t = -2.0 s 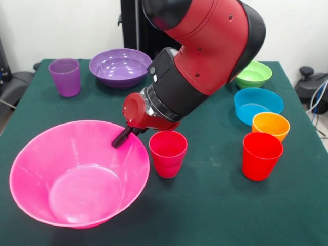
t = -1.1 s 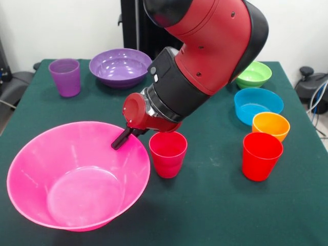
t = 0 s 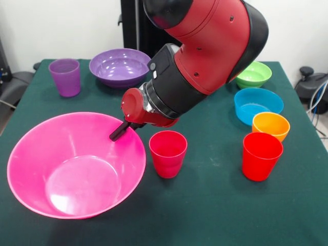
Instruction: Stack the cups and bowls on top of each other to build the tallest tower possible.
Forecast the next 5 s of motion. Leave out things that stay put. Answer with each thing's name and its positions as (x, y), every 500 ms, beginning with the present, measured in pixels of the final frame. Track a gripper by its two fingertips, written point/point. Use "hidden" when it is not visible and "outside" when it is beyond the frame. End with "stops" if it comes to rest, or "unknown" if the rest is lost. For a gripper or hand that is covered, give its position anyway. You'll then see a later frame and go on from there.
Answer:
large pink bowl: (76, 166) (76, 166) (76, 166) (76, 166) (77, 181) (78, 187) (83, 188) (71, 179) (67, 177) (70, 178) (76, 179)
gripper: (119, 139)/(119, 139) (119, 139)/(119, 139) (119, 139)/(119, 139) (119, 139)/(119, 139) (127, 140)/(111, 138) (127, 140)/(111, 138) (125, 140)/(109, 138) (115, 138)/(115, 138) (115, 138)/(115, 138) (115, 138)/(115, 138) (120, 138)/(120, 138)

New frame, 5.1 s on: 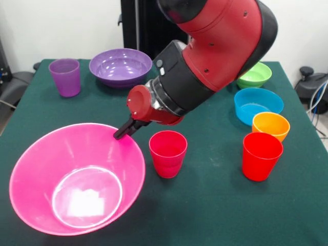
large pink bowl: (77, 179) (111, 180) (113, 180) (92, 180) (87, 184) (87, 187) (92, 183) (95, 174) (92, 173) (90, 175) (87, 176)
gripper: (123, 138)/(123, 138) (148, 135)/(148, 135) (148, 132)/(148, 132) (130, 130)/(130, 130) (126, 131)/(126, 131) (122, 140)/(122, 140) (122, 140)/(122, 140) (124, 131)/(124, 131) (118, 128)/(118, 128) (115, 129)/(115, 129) (113, 131)/(113, 131)

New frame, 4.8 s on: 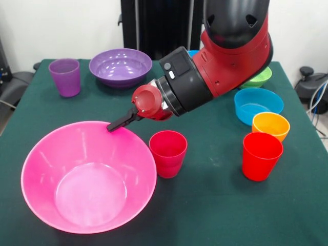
large pink bowl: (89, 177) (84, 175) (79, 170) (76, 165) (79, 163) (83, 166) (86, 172) (87, 177) (87, 182) (86, 186) (78, 184)
gripper: (114, 130)/(114, 130) (110, 129)/(110, 129) (104, 124)/(104, 124) (101, 120)/(101, 120) (103, 118)/(103, 118) (105, 119)/(105, 119) (106, 125)/(106, 125) (105, 130)/(105, 130) (104, 131)/(104, 131) (103, 135)/(103, 135) (97, 135)/(97, 135)

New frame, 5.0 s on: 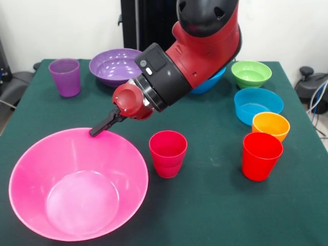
large pink bowl: (78, 184) (75, 184) (76, 185) (74, 180) (66, 167) (59, 160) stops
gripper: (97, 135)/(97, 135) (94, 135)/(94, 135) (95, 137)/(95, 137) (93, 132)/(93, 132) (88, 118)/(88, 118) (81, 113)/(81, 113) stops

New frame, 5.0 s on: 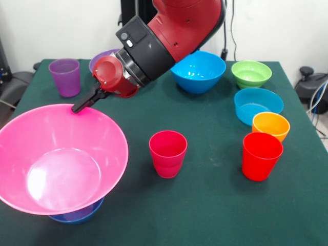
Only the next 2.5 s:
large pink bowl: (59, 159) (59, 159) (58, 158) (56, 156) (56, 155) (53, 154)
gripper: (80, 112)/(80, 112) (80, 112)/(80, 112) (79, 111)/(79, 111) (78, 108)/(78, 108) (78, 108)/(78, 108) (75, 107)/(75, 107)

